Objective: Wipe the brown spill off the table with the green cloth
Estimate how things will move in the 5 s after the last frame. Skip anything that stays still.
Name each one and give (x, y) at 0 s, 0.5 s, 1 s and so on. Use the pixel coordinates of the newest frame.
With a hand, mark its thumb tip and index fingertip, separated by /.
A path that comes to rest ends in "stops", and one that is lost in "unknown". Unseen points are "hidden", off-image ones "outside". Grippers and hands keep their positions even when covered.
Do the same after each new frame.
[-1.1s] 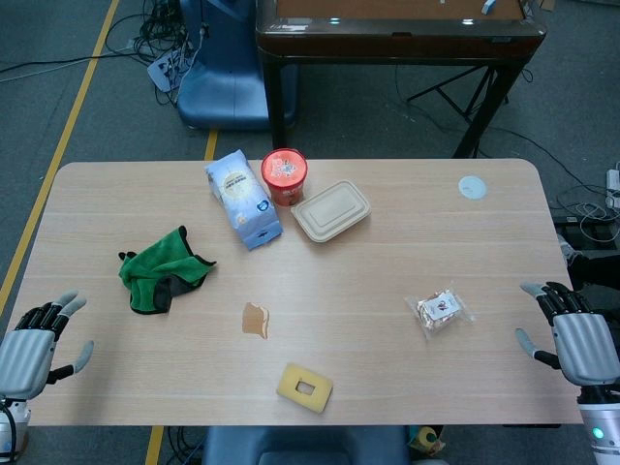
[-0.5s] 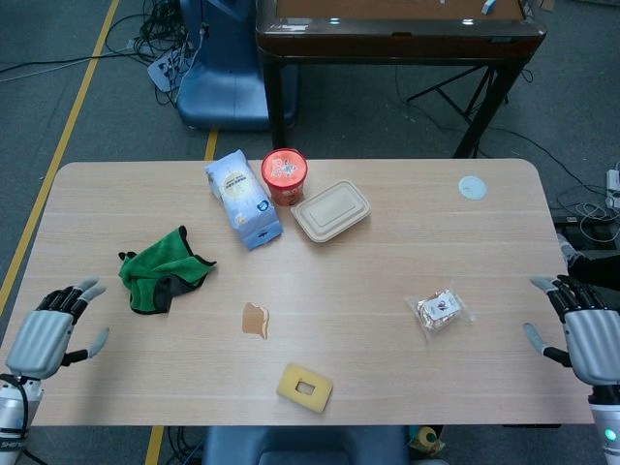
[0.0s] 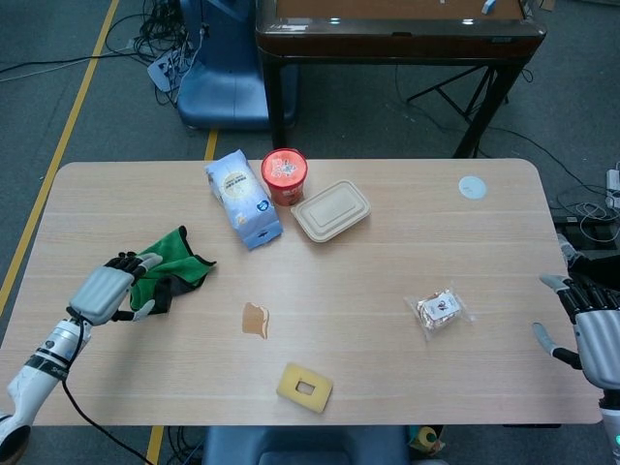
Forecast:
green cloth with black trim: (164, 272) (164, 272) (164, 272) (164, 273) (168, 276) (170, 288) (200, 303) (246, 321) (249, 314) (237, 308) (250, 326)
left robot hand: (153, 301)/(162, 258) (156, 292)/(167, 245) (150, 293)/(158, 245) (151, 294)/(155, 256) (160, 295)/(158, 269) (171, 294)/(167, 275) (205, 307)/(201, 290) (247, 329)/(248, 309) (244, 324)/(249, 304) (231, 319)/(237, 302) (252, 342)/(258, 325)
right robot hand: (535, 324)/(541, 277) (539, 328)/(545, 280) (540, 329)/(545, 282) (540, 330)/(546, 283) (541, 331)/(546, 286) (540, 331)/(545, 286) (538, 332)/(544, 288) (542, 334)/(548, 289) (545, 336)/(551, 290) stops

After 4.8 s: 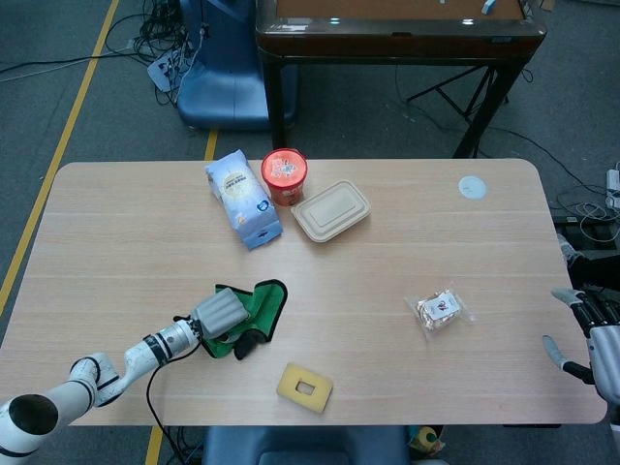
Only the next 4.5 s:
green cloth with black trim: (241, 319) (256, 326) (241, 301) (248, 311) (259, 322) (228, 284) (212, 257) (215, 264) stops
left robot hand: (240, 334)/(247, 318) (258, 342)/(264, 325) (238, 311)/(245, 294) (247, 326)/(255, 310) (259, 335)/(267, 318) (221, 290)/(228, 273) (212, 259)/(214, 235) (209, 269)/(214, 215) (184, 282)/(179, 221) (148, 299)/(132, 235)
right robot hand: (544, 336)/(551, 291) (550, 337)/(557, 293) (550, 337)/(558, 292) (547, 336)/(554, 291) (551, 338)/(559, 294) (549, 338)/(557, 293) (547, 336)/(555, 292) (544, 336)/(552, 291) (538, 333)/(544, 290) (530, 331)/(531, 290)

